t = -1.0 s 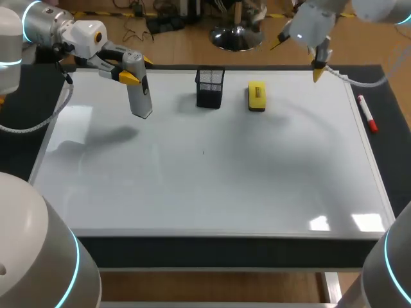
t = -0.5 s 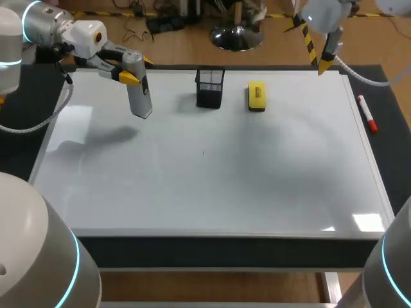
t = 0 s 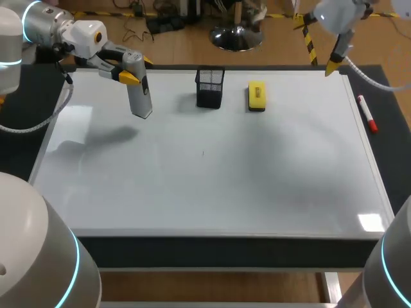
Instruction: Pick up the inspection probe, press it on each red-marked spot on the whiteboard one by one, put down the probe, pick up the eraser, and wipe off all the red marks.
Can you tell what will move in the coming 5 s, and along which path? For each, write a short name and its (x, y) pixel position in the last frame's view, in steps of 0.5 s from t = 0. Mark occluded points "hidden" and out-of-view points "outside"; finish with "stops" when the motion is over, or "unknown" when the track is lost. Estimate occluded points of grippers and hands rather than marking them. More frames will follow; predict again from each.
gray inspection probe: (137, 85) (137, 85) (147, 71) (164, 48) (184, 31) (197, 35) (207, 40) (209, 46) (209, 51) (209, 59) (210, 67)
robot's left gripper: (143, 70) (143, 70) (153, 54) (172, 29) (192, 15) (208, 18) (214, 22) (216, 27) (216, 34) (217, 45) (217, 51)

